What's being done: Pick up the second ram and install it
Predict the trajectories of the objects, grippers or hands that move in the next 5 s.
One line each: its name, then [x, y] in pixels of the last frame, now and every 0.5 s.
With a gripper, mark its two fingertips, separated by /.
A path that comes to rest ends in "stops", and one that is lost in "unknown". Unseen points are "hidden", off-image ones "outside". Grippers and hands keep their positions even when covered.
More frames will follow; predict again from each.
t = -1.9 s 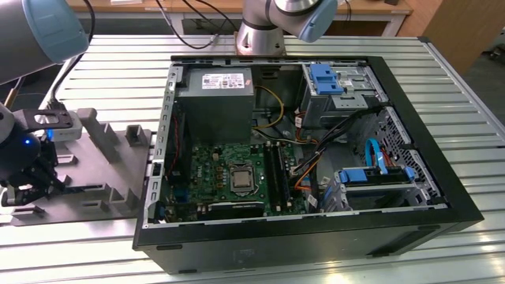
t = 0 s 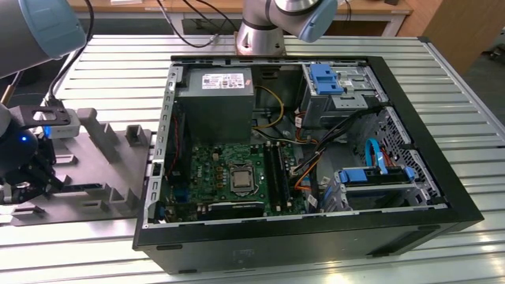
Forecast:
blue RAM stick: [61, 189] [58, 186] [56, 183] [53, 180] [48, 175] [43, 169] [38, 165] [33, 160] [29, 156] [23, 151] [18, 144]
gripper: [62, 193]/[62, 194] [61, 192]/[61, 193] [57, 189]/[57, 190] [53, 186]/[52, 186] [44, 179]/[44, 180] [39, 175]/[39, 176] [34, 171]/[34, 172] [29, 167]/[29, 168] [24, 162]/[23, 163] [17, 157]/[17, 157] [11, 151]/[10, 152]

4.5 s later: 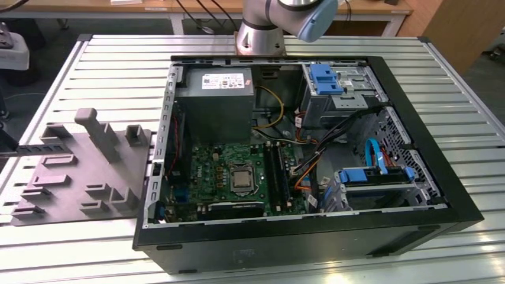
blue RAM stick: [23, 151] [18, 144] [13, 138] [9, 132] [4, 126] [1, 121] [1, 121] [4, 121] [9, 121] [20, 120] [31, 120]
gripper: [17, 157]/[17, 157] [11, 151]/[10, 152] [3, 145]/[3, 146] outside outside outside outside outside outside [9, 128]/[9, 129] [21, 127]/[21, 128]

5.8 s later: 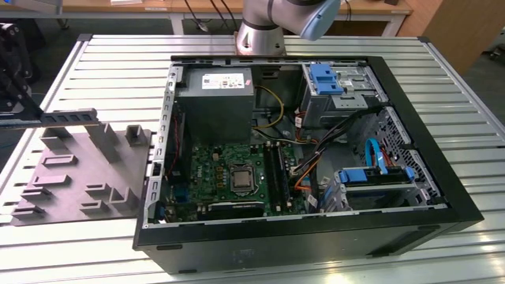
blue RAM stick: [49, 119] [62, 119] [72, 119] [84, 118] [96, 118] [109, 118] [123, 118] [139, 117] [155, 117] [171, 117] [188, 116]
gripper: [40, 127]/[40, 128] [52, 126]/[52, 127] [65, 126]/[65, 126] [78, 125]/[78, 126] [92, 125]/[92, 125] [107, 124]/[107, 125] [122, 123]/[122, 124] [137, 123]/[137, 124] [153, 122]/[153, 123] [168, 122]/[168, 123] [185, 121]/[185, 122]

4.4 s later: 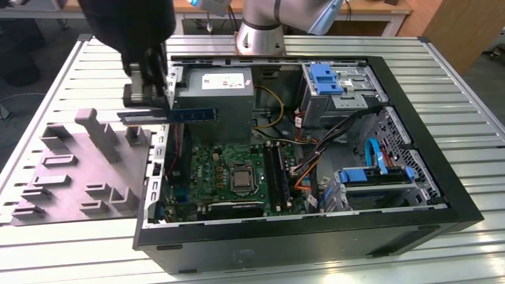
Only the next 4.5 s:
blue RAM stick: [168, 117] [184, 116] [201, 116] [217, 116] [226, 116] [234, 117] [243, 117] [252, 117] stops
gripper: [165, 122]/[165, 123] [182, 121]/[181, 122] [198, 121]/[198, 122] [215, 120]/[215, 121] [231, 120]/[231, 120] [247, 119]/[247, 120] [250, 119]/[250, 120] stops

